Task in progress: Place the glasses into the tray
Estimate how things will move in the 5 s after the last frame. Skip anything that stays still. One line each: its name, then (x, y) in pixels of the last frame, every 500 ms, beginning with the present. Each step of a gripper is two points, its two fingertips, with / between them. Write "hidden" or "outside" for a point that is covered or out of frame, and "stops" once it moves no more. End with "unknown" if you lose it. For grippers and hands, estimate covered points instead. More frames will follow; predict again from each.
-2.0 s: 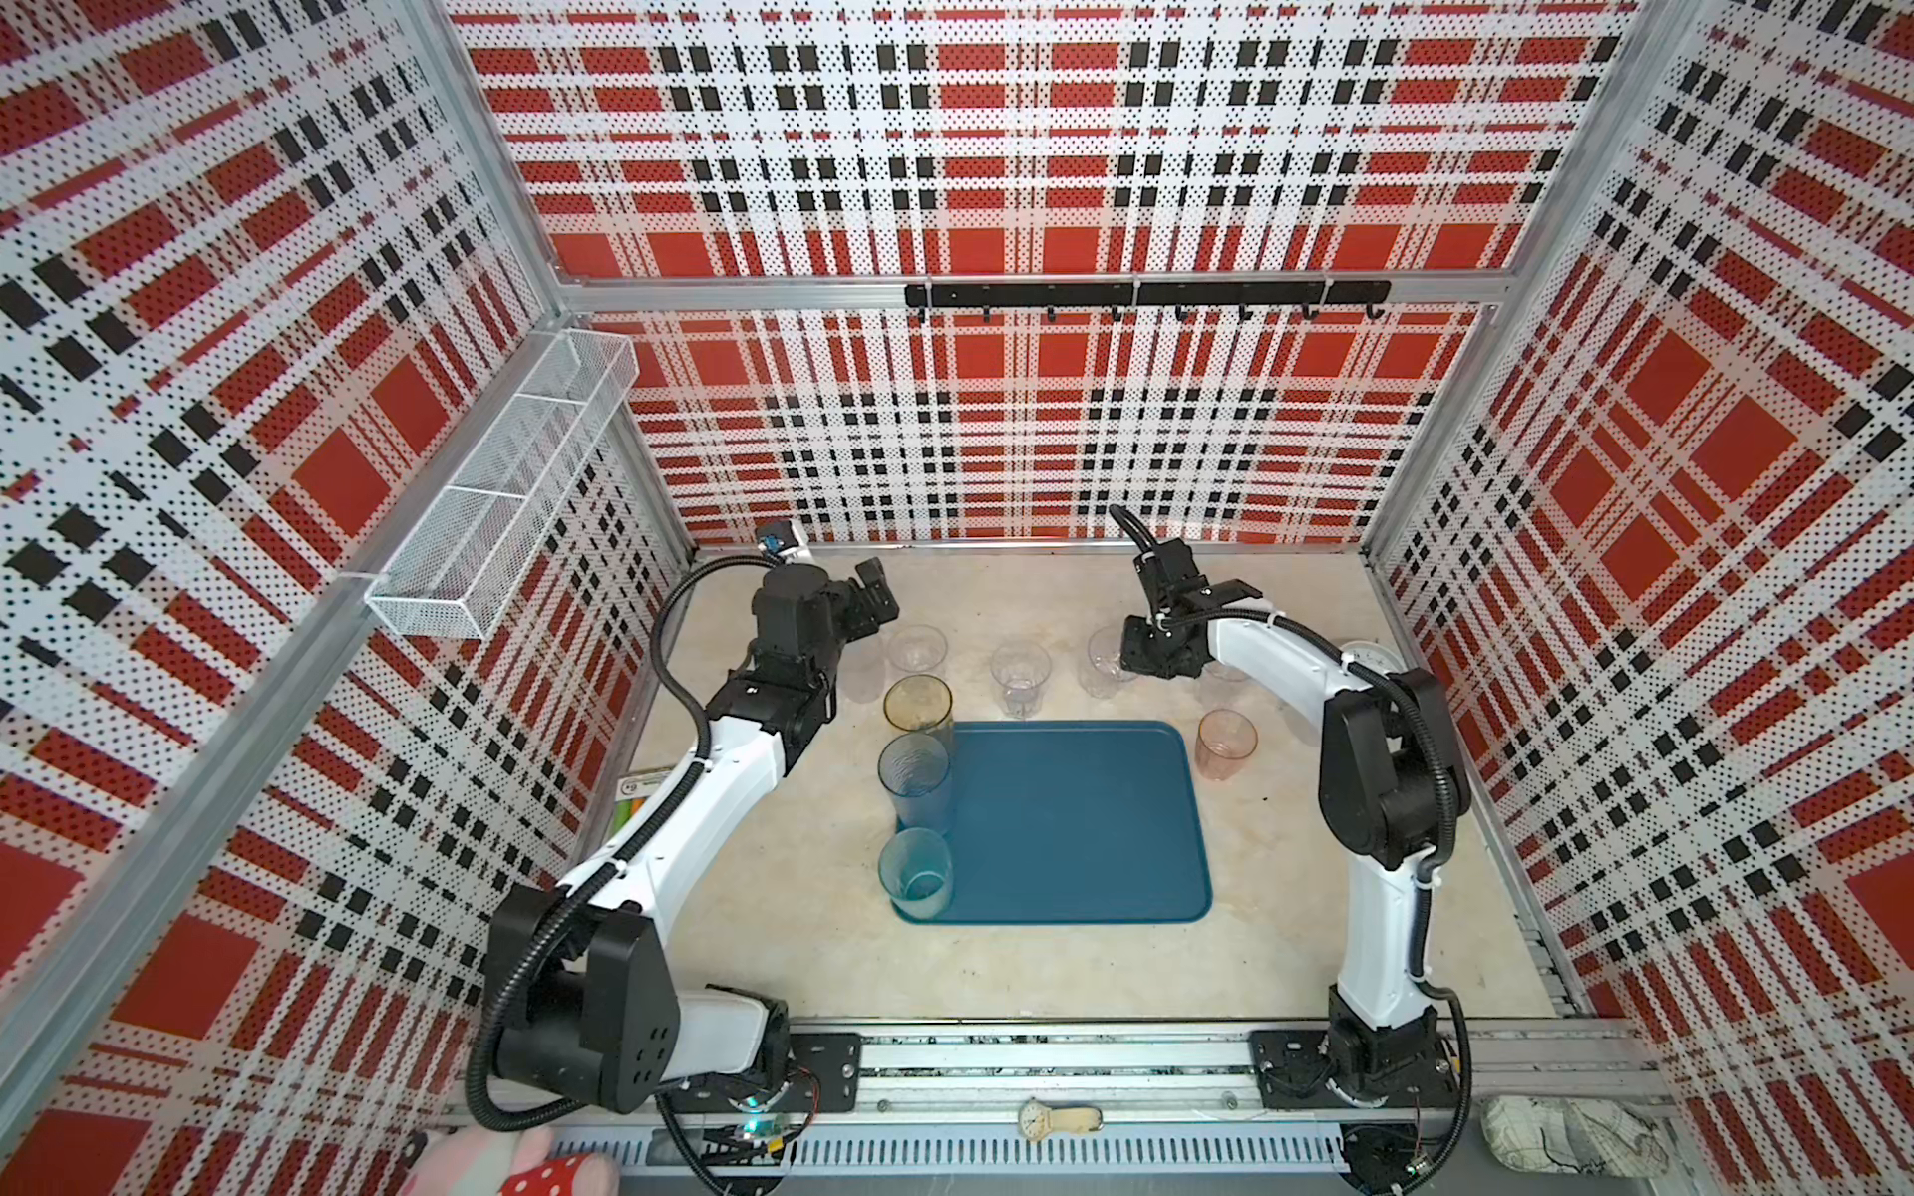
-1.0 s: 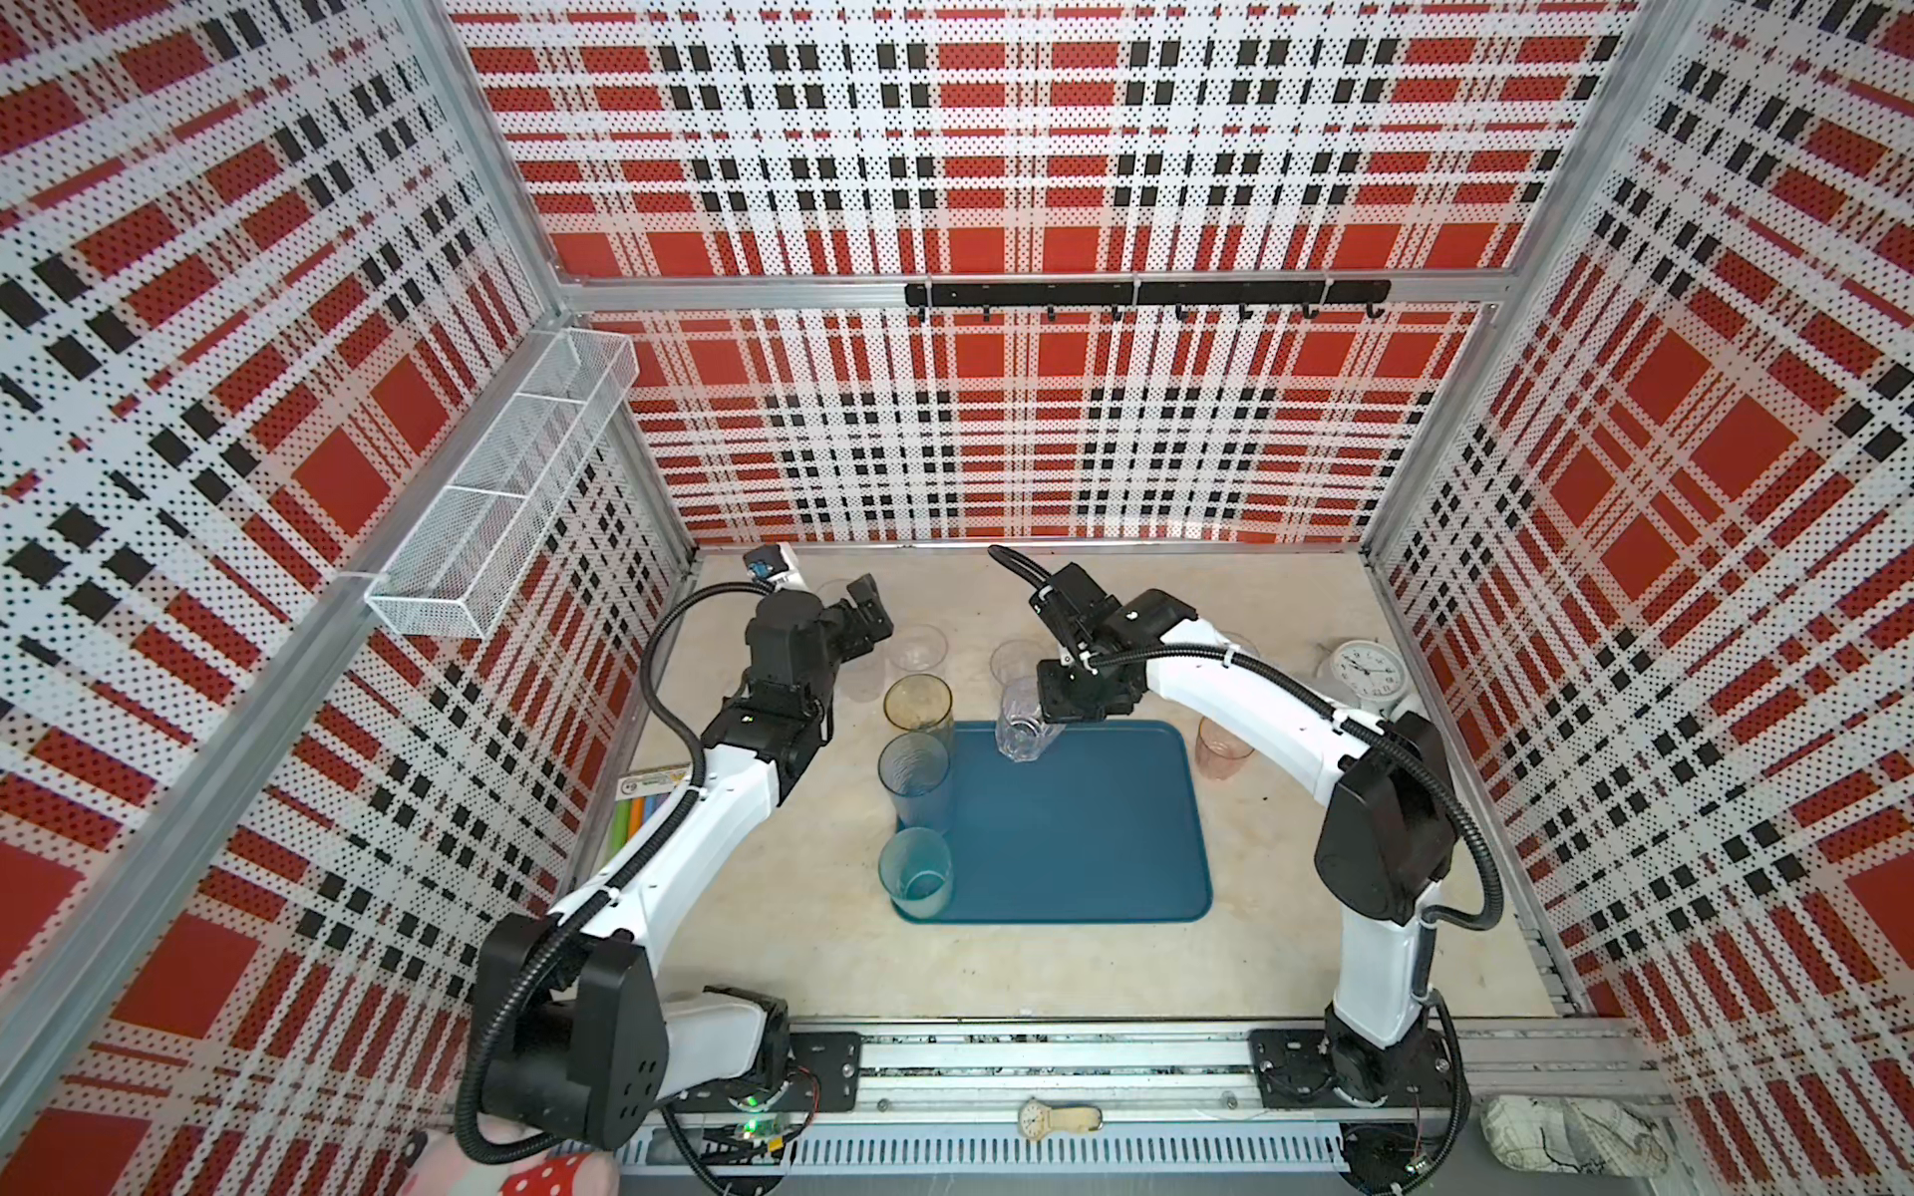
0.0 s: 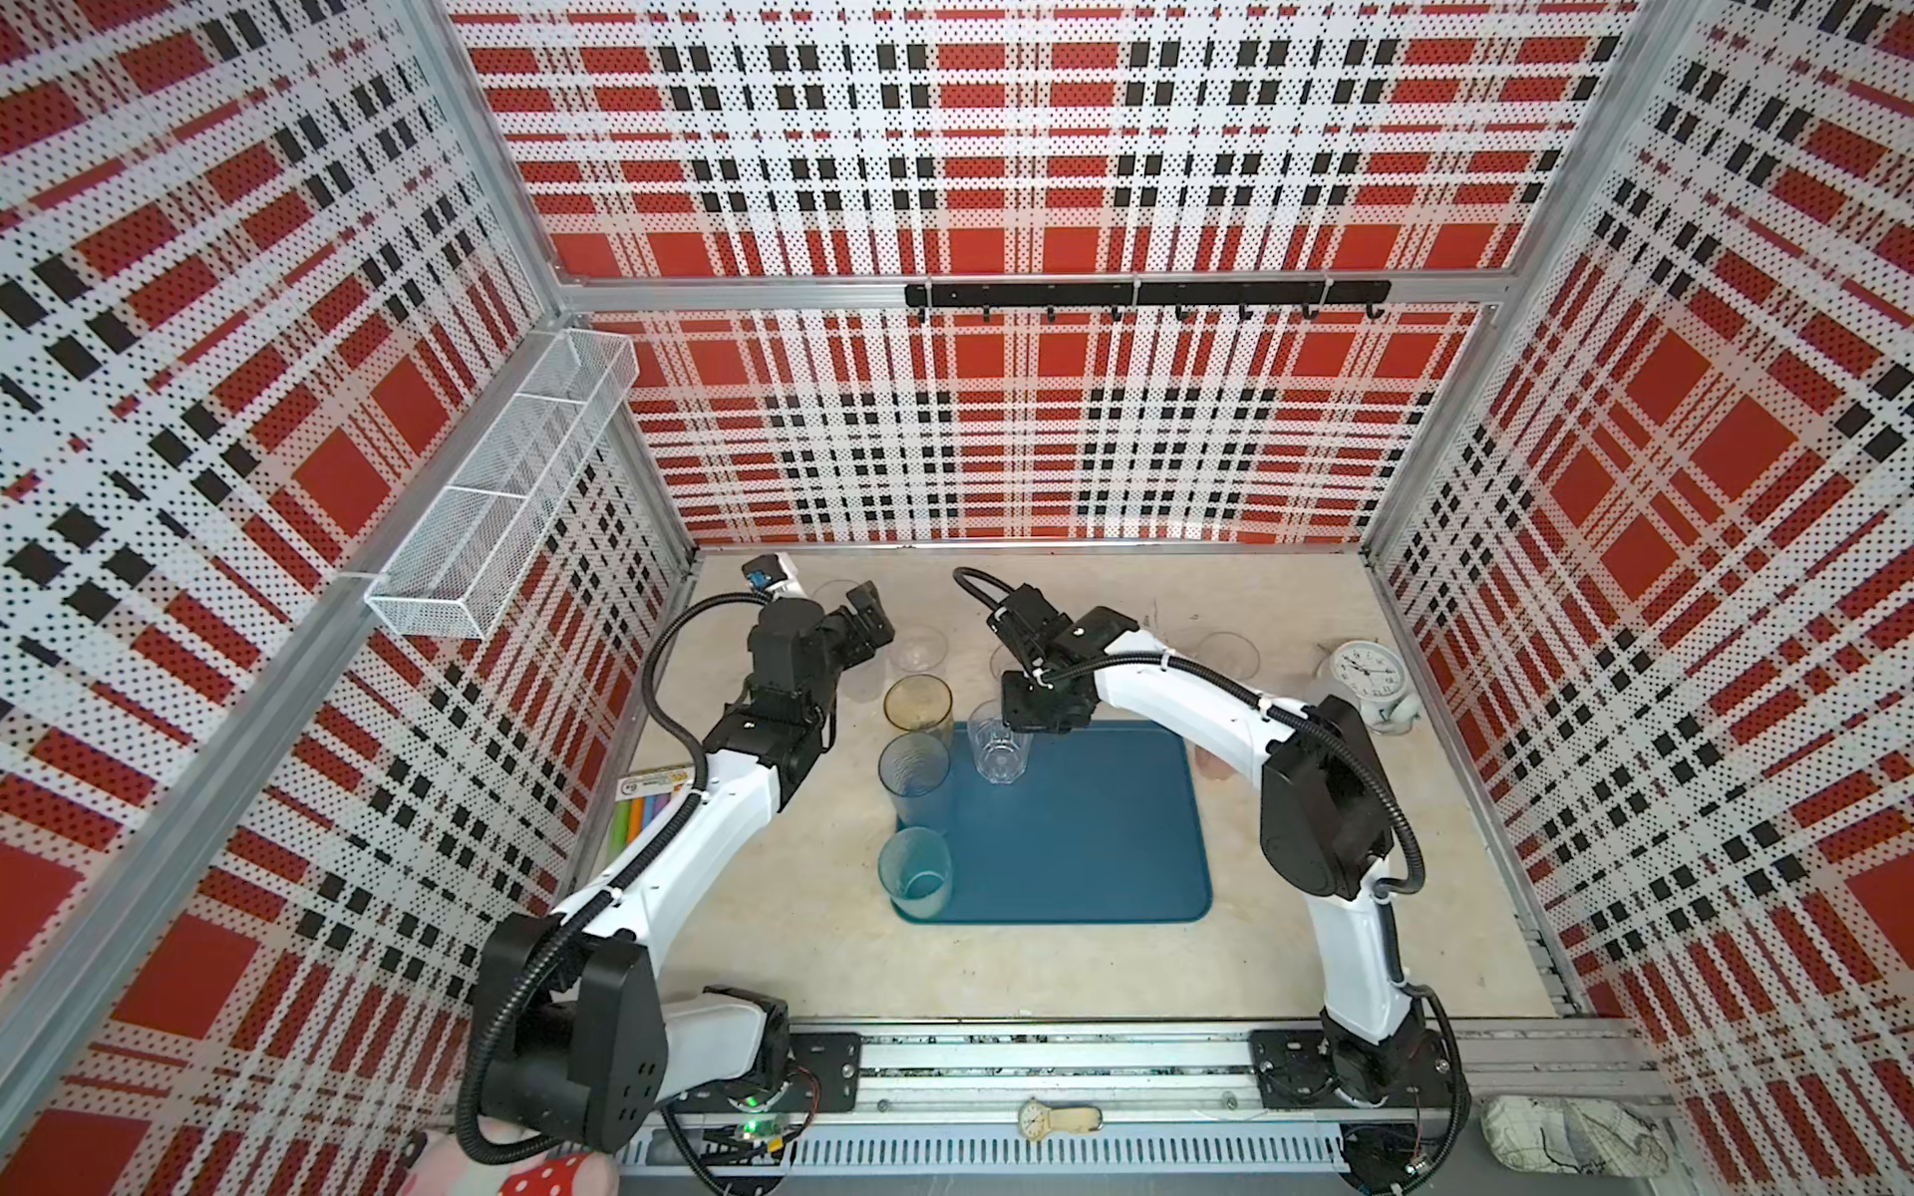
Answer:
clear faceted glass: (1020, 679) (1020, 679) (1020, 679) (1020, 679) (1020, 679) (1019, 672) (1017, 653) (1017, 717) (1017, 788) (994, 799) (983, 801)
robot's left gripper: (807, 619)/(872, 588) (809, 623)/(874, 592) (806, 628)/(872, 597) (848, 613)/(919, 591) (852, 623)/(923, 603) (840, 621)/(911, 598) (823, 622)/(894, 596) (812, 634)/(881, 607) stops
robot's right gripper: (1019, 722)/(1033, 722) (1009, 724)/(1023, 727) (994, 712)/(1021, 718) (1033, 619)/(1073, 634) (1027, 651)/(1057, 660) (1035, 661)/(1046, 663) (1047, 649)/(1051, 649) (1117, 682)/(1121, 682) (1061, 782)/(1065, 781) (1024, 795)/(1029, 794) (1013, 798)/(1018, 798)

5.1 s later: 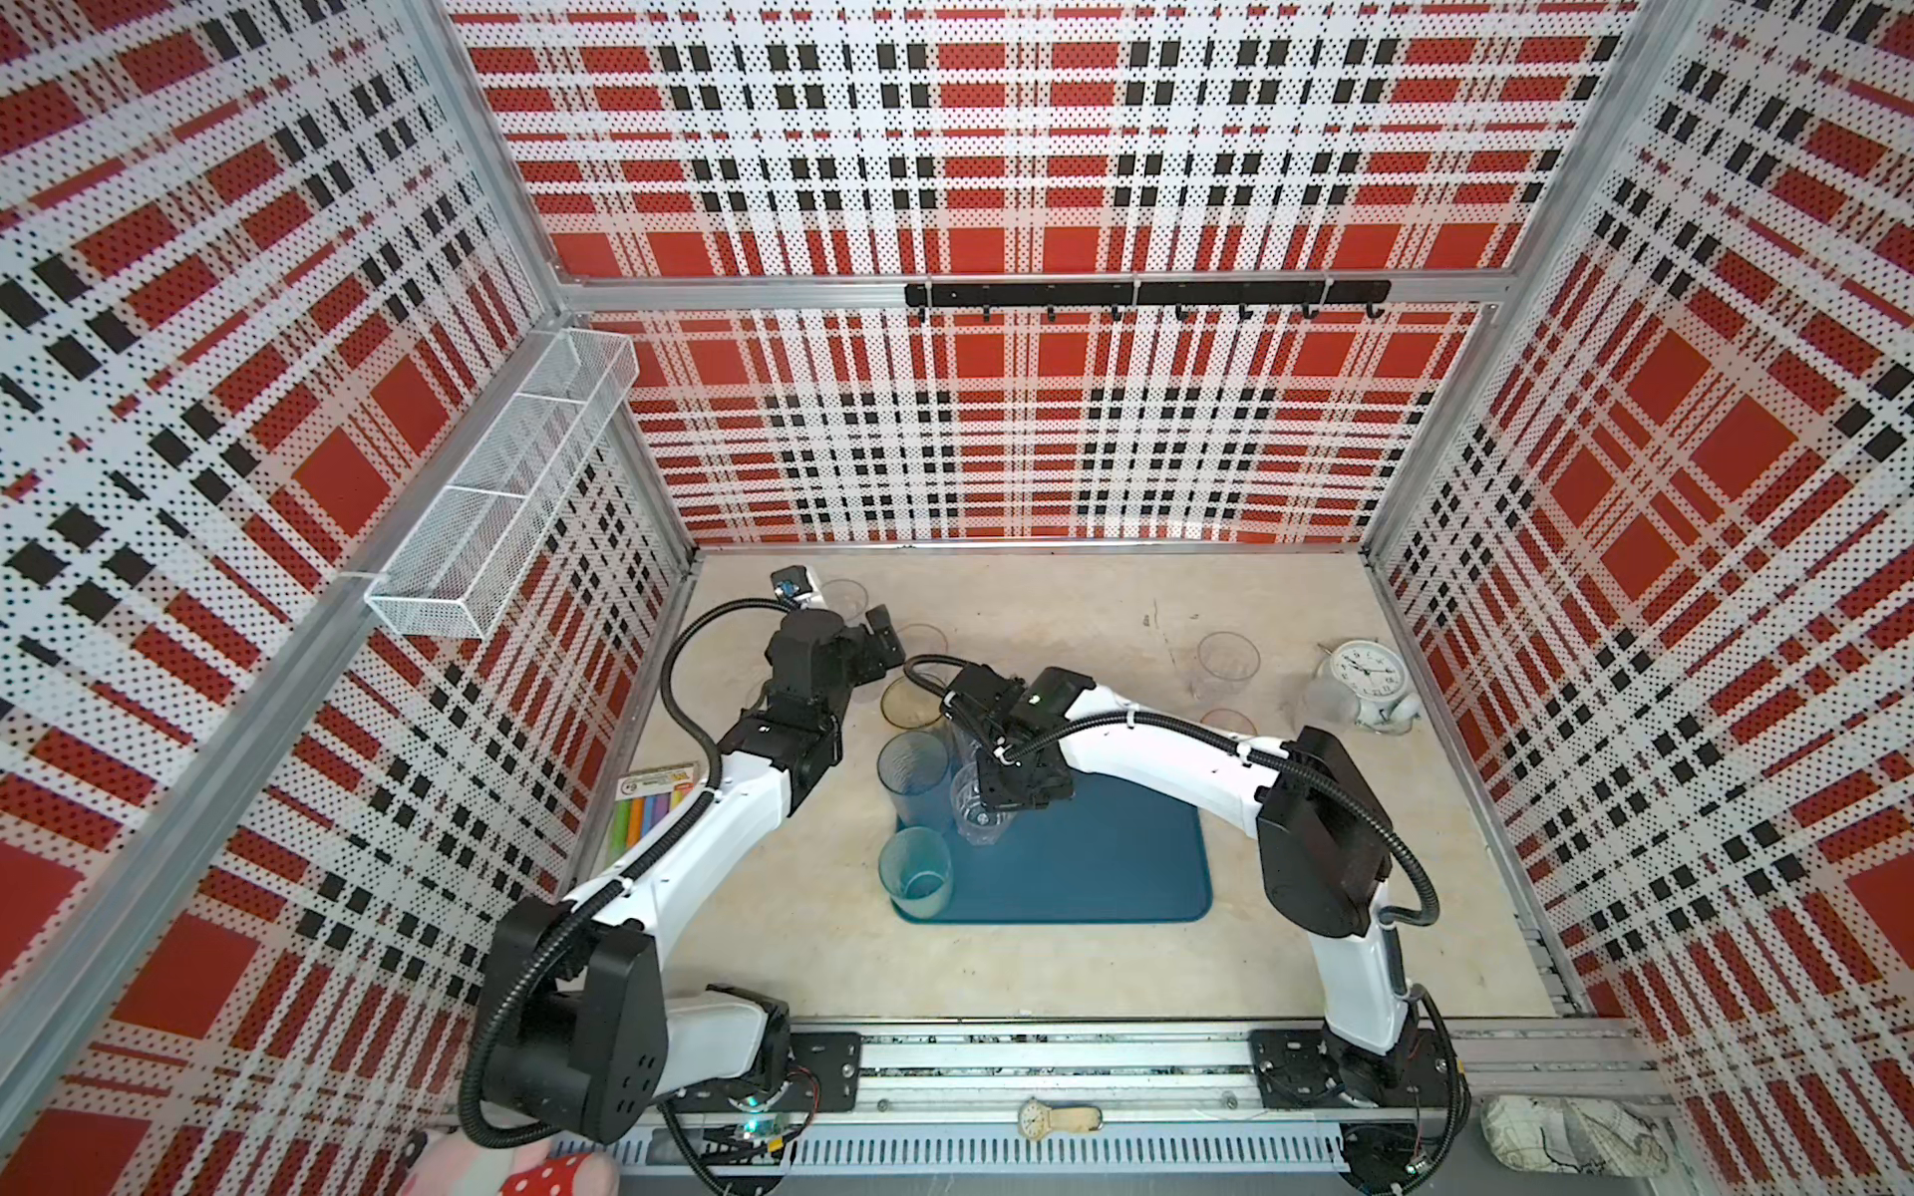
clear faceted glass: hidden hidden hidden hidden hidden (784, 712) (784, 712) (783, 712) (776, 709) (767, 686) (810, 608)
robot's left gripper: (812, 635)/(882, 612) (814, 637)/(884, 615) (816, 637)/(886, 615) (817, 637)/(887, 615) (781, 628)/(851, 599) (684, 709)/(743, 662) (717, 727)/(764, 698) (737, 725)/(757, 714) (741, 722)/(747, 719) (727, 713)/(732, 710) (747, 602)/(752, 599)
robot's right gripper: (1013, 799)/(1017, 798) (1013, 793)/(1017, 793) (1015, 790)/(1022, 790) (1004, 788)/(1022, 787) (1015, 742)/(1050, 744) (1038, 728)/(1072, 732) (1055, 724)/(1090, 728) (1053, 723)/(1087, 727) (1052, 724)/(1086, 727) (1052, 720)/(1087, 724) (1059, 707)/(1094, 712)

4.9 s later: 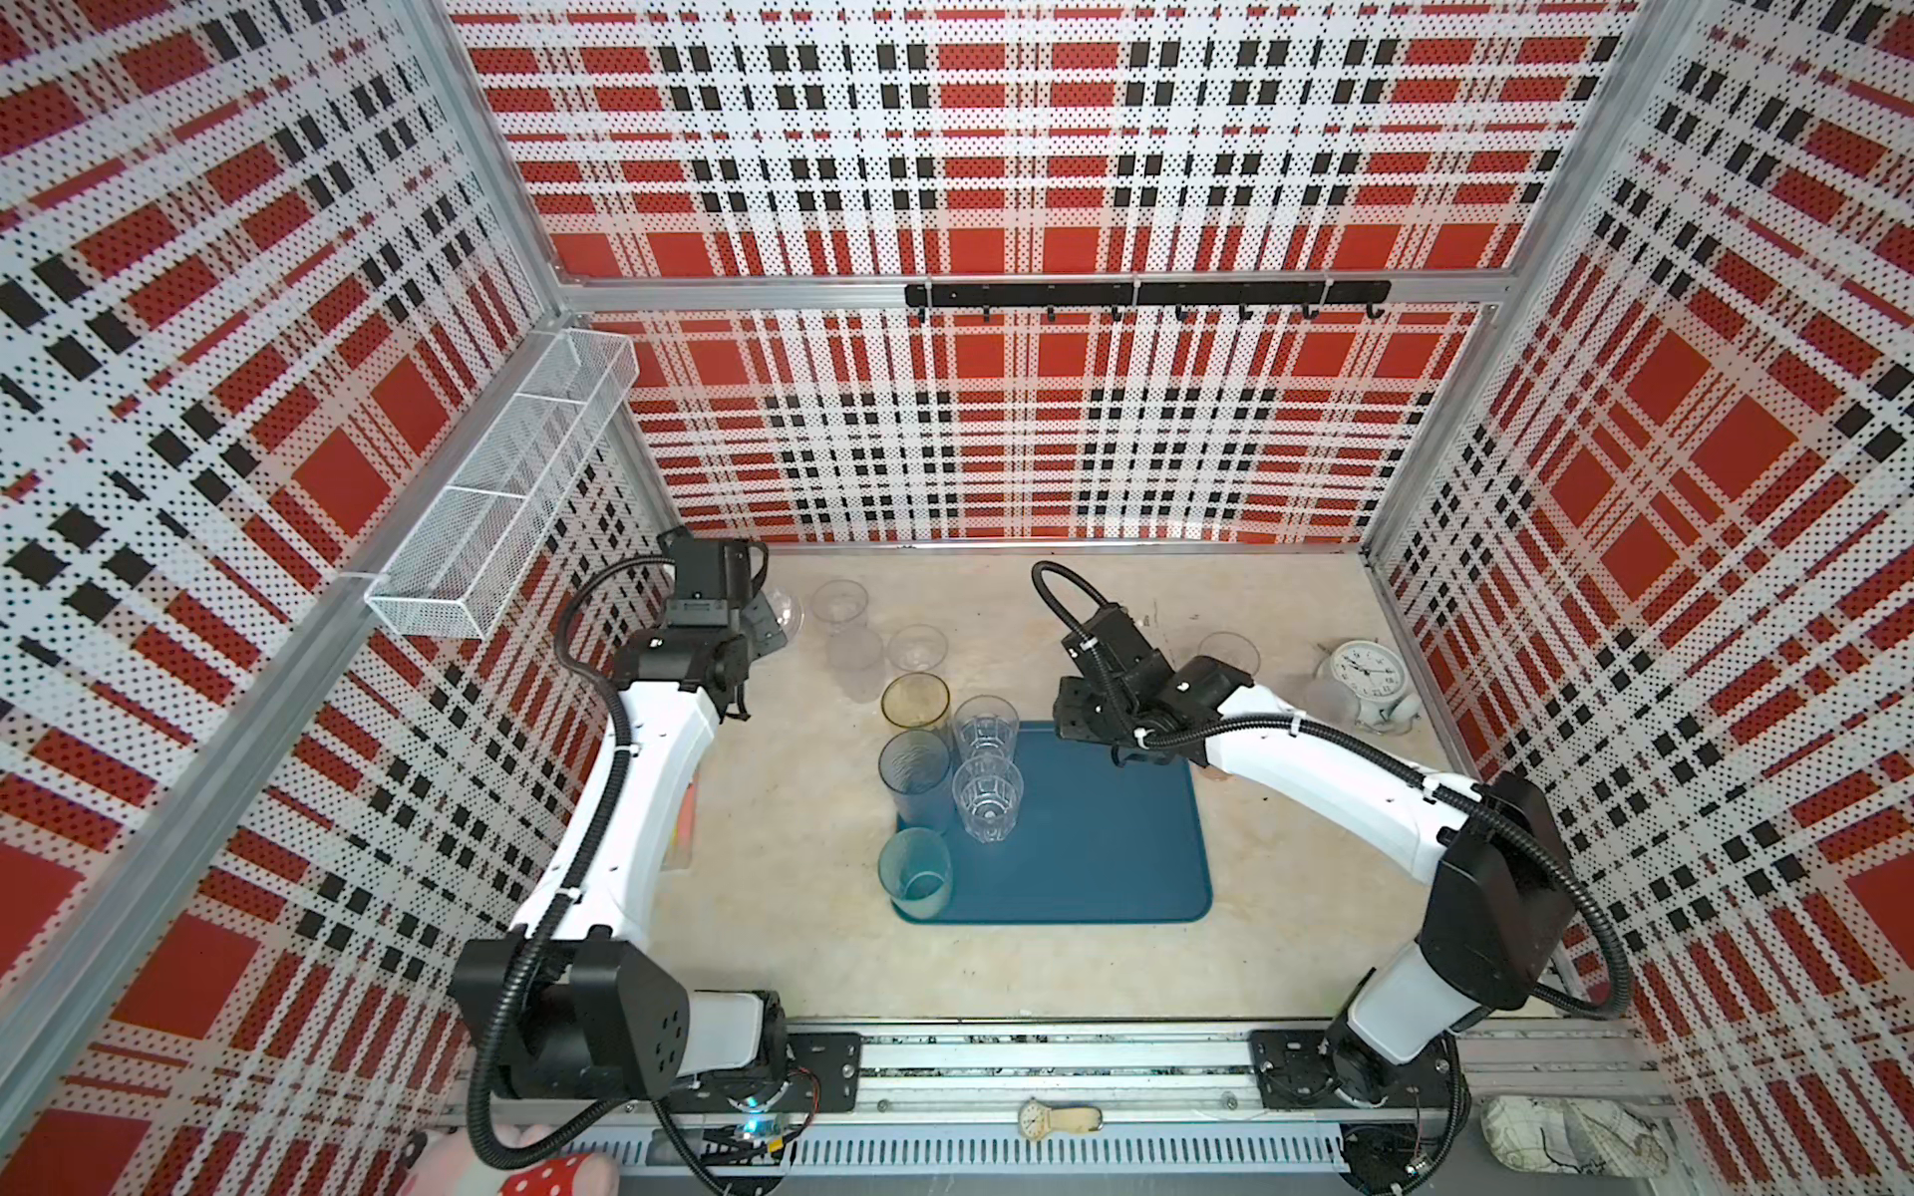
clear faceted glass: (772, 619) (963, 565) (1121, 637) (1128, 730) (1118, 748) (1113, 760) (1113, 762) (1062, 808) (999, 865) stops
robot's left gripper: (732, 628)/(738, 626) (923, 567)/(928, 566) (1080, 640)/(1085, 640) (1098, 724)/(1103, 725) (1080, 751)/(1085, 753) (1082, 744)/(1098, 747) (1056, 670)/(1087, 672) (850, 591)/(888, 578) (827, 585)/(867, 570) stops
robot's right gripper: (1055, 710)/(1090, 715) (1120, 669)/(1156, 678) (1178, 688)/(1213, 701) (1187, 716)/(1223, 728) (1136, 742)/(1177, 751) (1126, 768)/(1149, 772) (1148, 762)/(1152, 762) (1086, 831)/(1090, 830) (1019, 857)/(1023, 856) stops

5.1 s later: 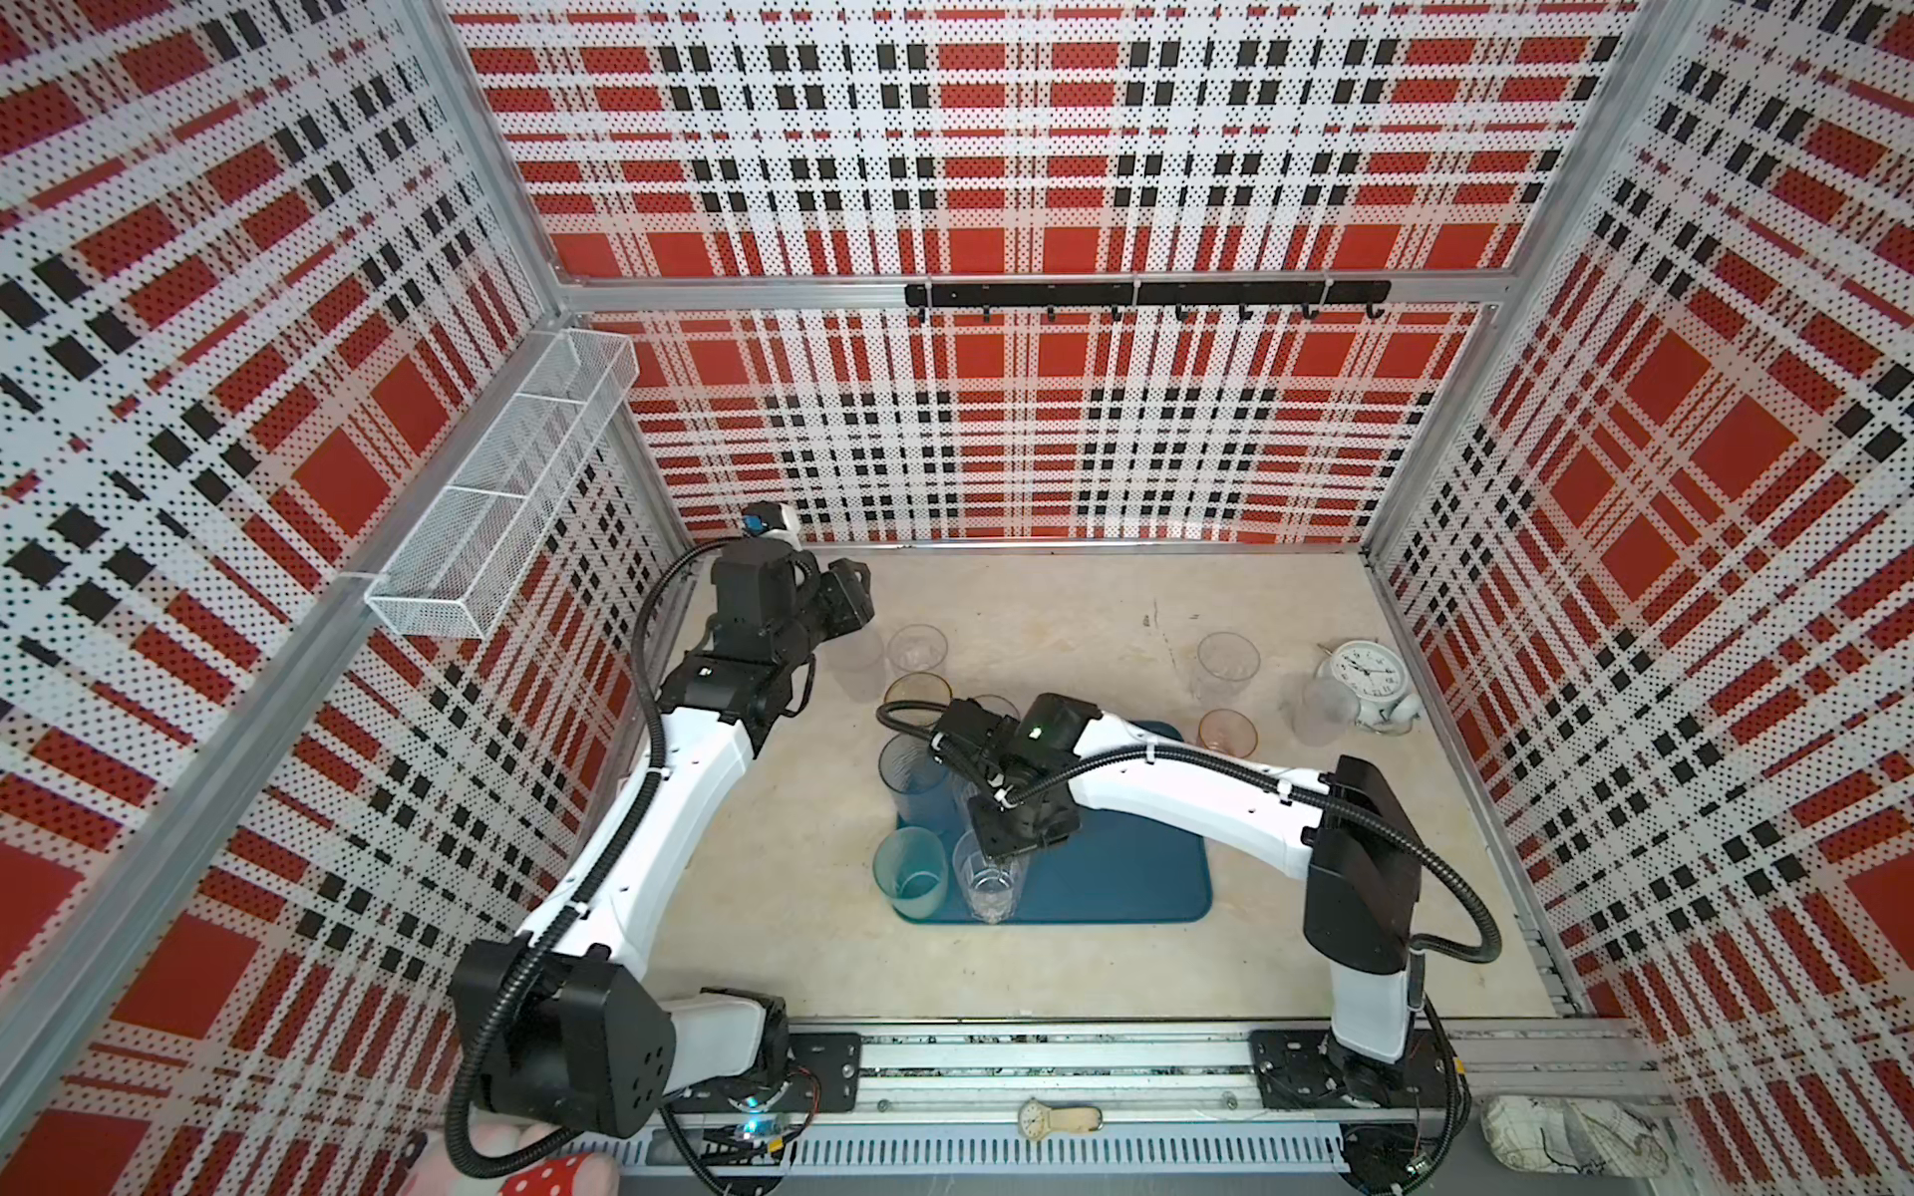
clear faceted glass: (1220, 667) (1220, 667) (1220, 667) (1220, 667) (1210, 653) (1193, 631) (1116, 683) (1055, 745) stops
robot's left gripper: (828, 585)/(868, 570) (786, 589)/(831, 568) (800, 646)/(842, 625) (830, 639)/(875, 621) (831, 639)/(877, 622) (831, 638)/(877, 622) (843, 629)/(890, 614) (845, 631)/(892, 617) (844, 631)/(892, 618) (840, 632)/(890, 617) (766, 617)/(805, 596)
robot's right gripper: (1001, 846)/(1029, 838) (1089, 684)/(1123, 687) (1258, 635)/(1292, 648) (1248, 666)/(1272, 676) (1253, 672)/(1256, 673) (1239, 626)/(1242, 626) (1112, 681)/(1116, 681) (1086, 725)/(1089, 725) (1083, 724)/(1086, 723) (1071, 722)/(1090, 717) (1074, 676)/(1101, 673)

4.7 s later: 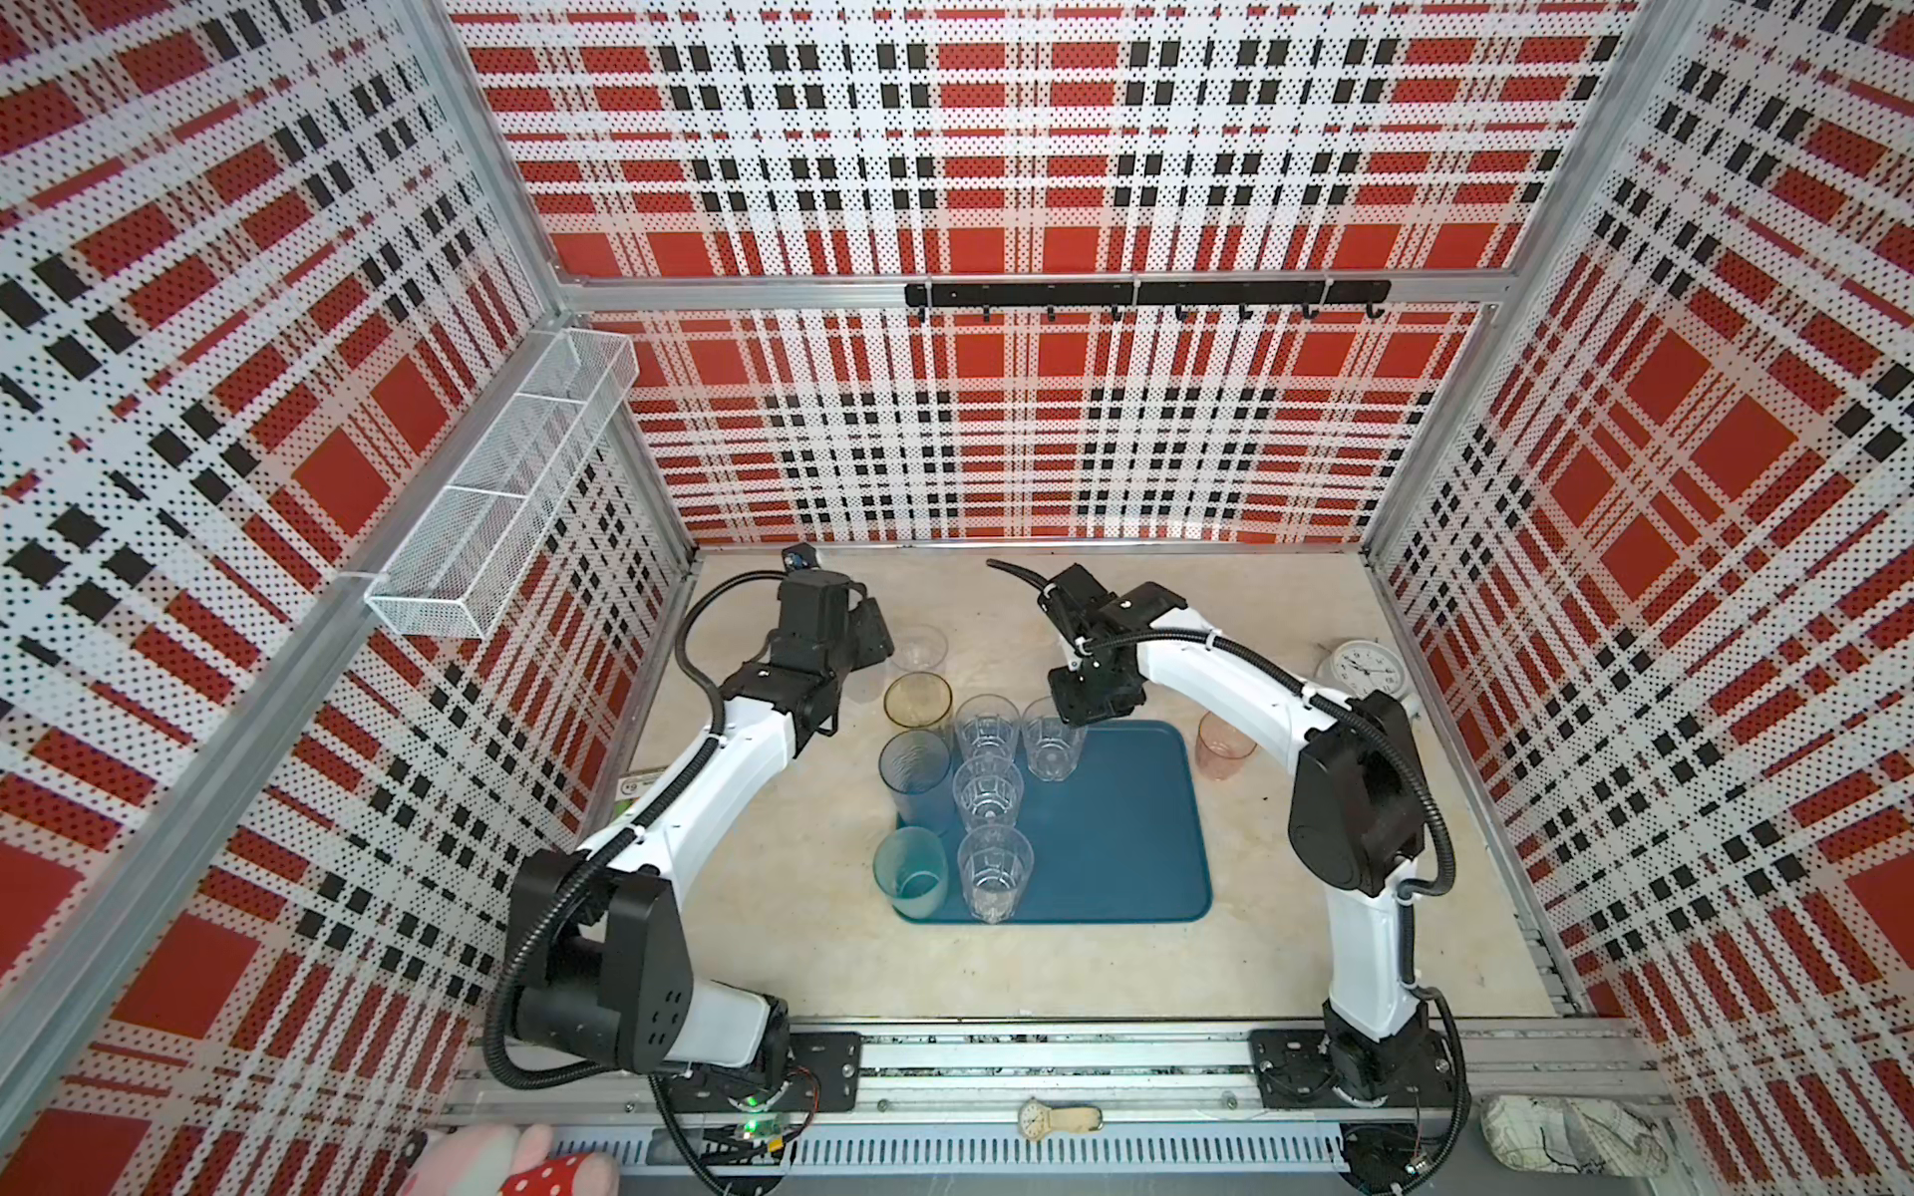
clear faceted glass: (843, 613) (843, 613) (843, 613) (843, 613) (843, 613) (841, 613) (836, 613) (822, 536) (989, 541) (1113, 731) (1112, 801)
robot's left gripper: (825, 631)/(875, 614) (784, 623)/(815, 604) (793, 601)/(821, 584) (800, 628)/(831, 612) (794, 606)/(822, 591) (815, 620)/(832, 611) (817, 622)/(823, 618) (801, 540)/(807, 537) (947, 525)/(955, 523) (1095, 734)/(1103, 736) (1085, 799)/(1093, 802)
robot's right gripper: (1070, 717)/(1094, 711) (1077, 687)/(1105, 685) (1079, 697)/(1108, 695) (1083, 695)/(1112, 693) (1086, 698)/(1114, 697) (1086, 702)/(1115, 700) (1087, 704)/(1116, 702) (1090, 700)/(1119, 698) (1150, 647)/(1179, 653) (1238, 644)/(1268, 656) (1185, 687)/(1215, 695)

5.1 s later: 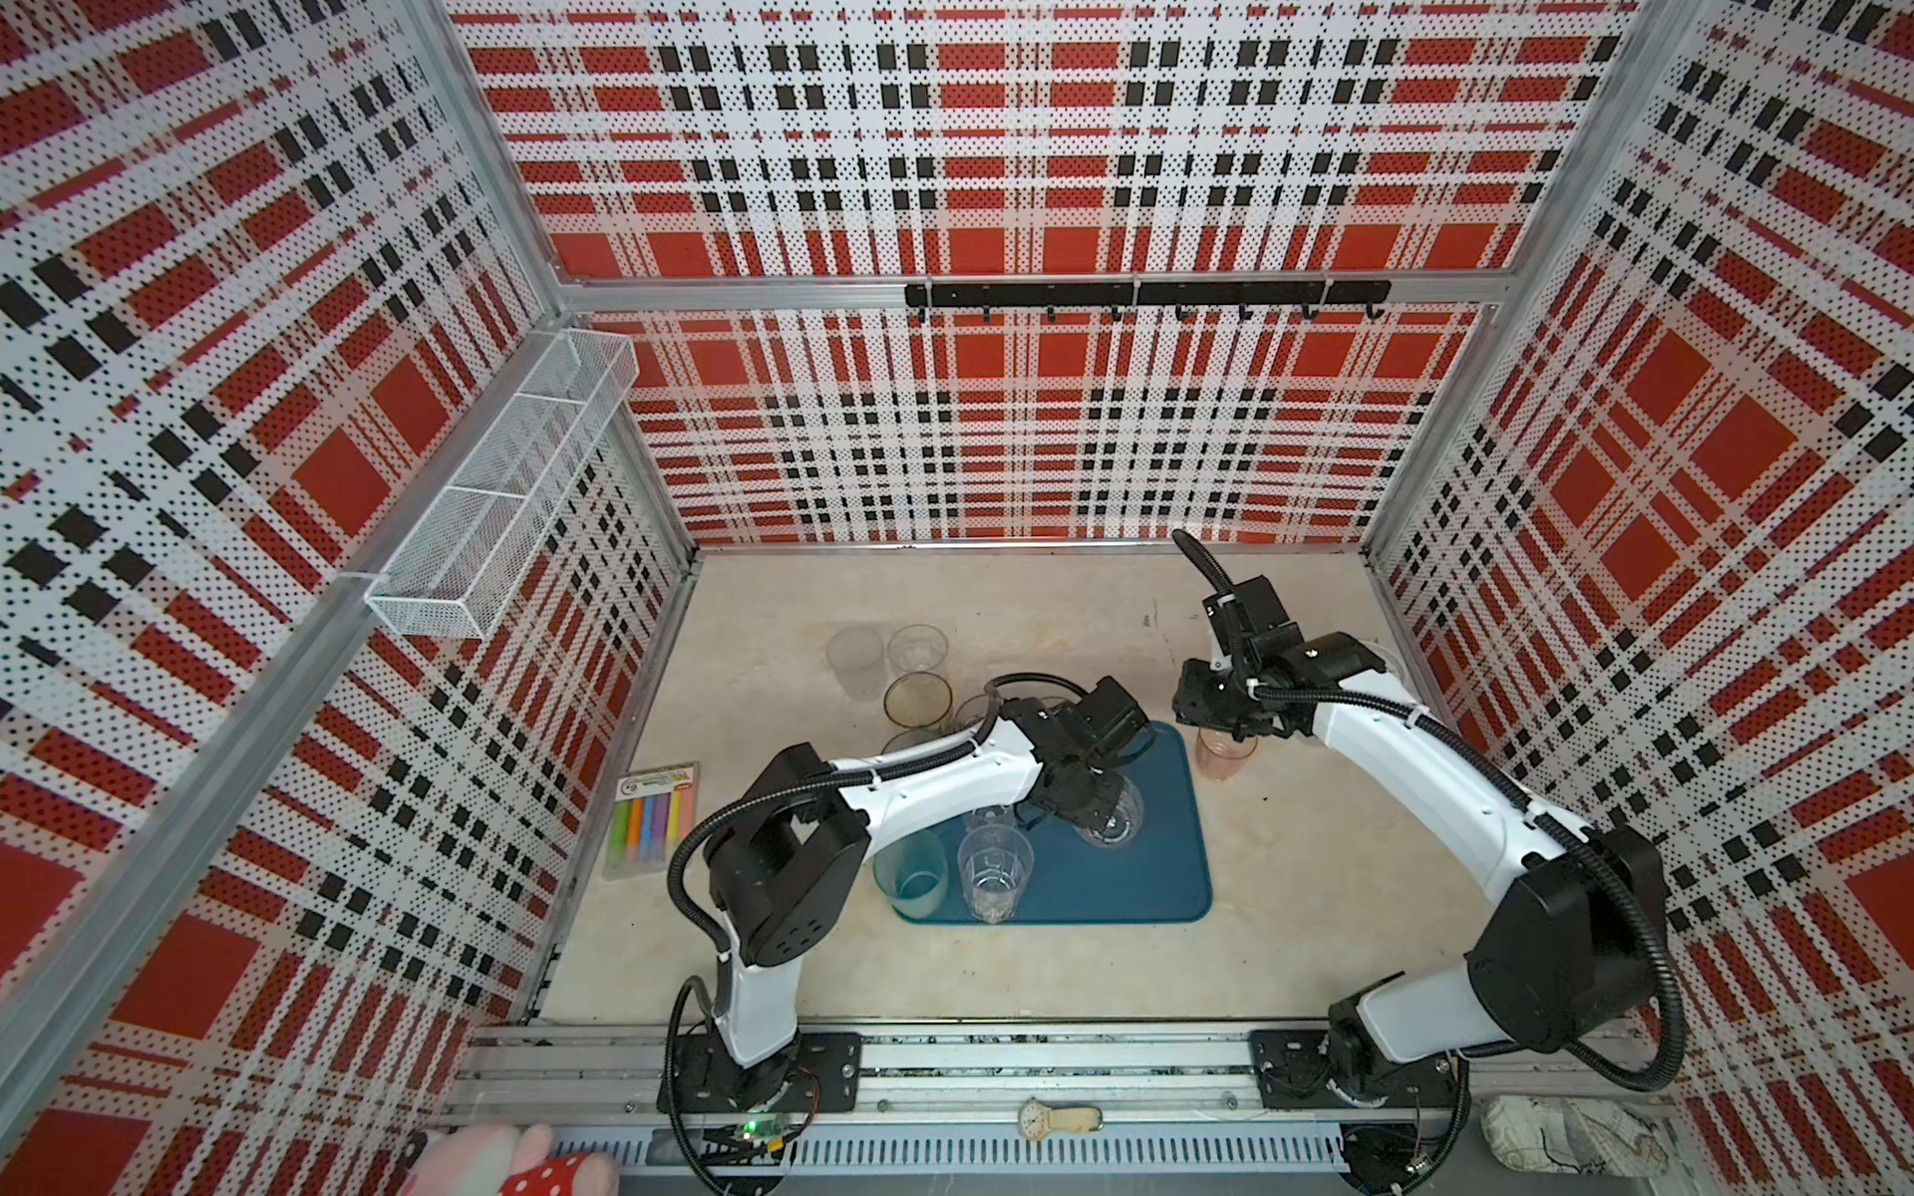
clear faceted glass: (1106, 807) (1097, 810) (1097, 810) (1093, 810) (1069, 808) (1062, 803) stops
robot's left gripper: (1082, 803)/(1090, 806) (1063, 789)/(1082, 797) (1049, 727)/(1073, 734) (981, 668)/(1006, 670) (974, 669)/(999, 671) (966, 669)/(991, 671) (888, 630)/(914, 626) (857, 629)/(884, 622) (839, 630)/(867, 622) (780, 621)/(808, 604) (825, 652)/(849, 638)
robot's right gripper: (1176, 703)/(1206, 709) (1168, 775)/(1201, 779) (1123, 809)/(1159, 815) (1104, 810)/(1129, 816) (1079, 787)/(1102, 795) (1071, 771)/(1094, 781) (1078, 798)/(1112, 811) (1043, 822)/(1079, 842) (1040, 806)/(1075, 824) (1075, 746)/(1112, 761) (1086, 757)/(1124, 771)

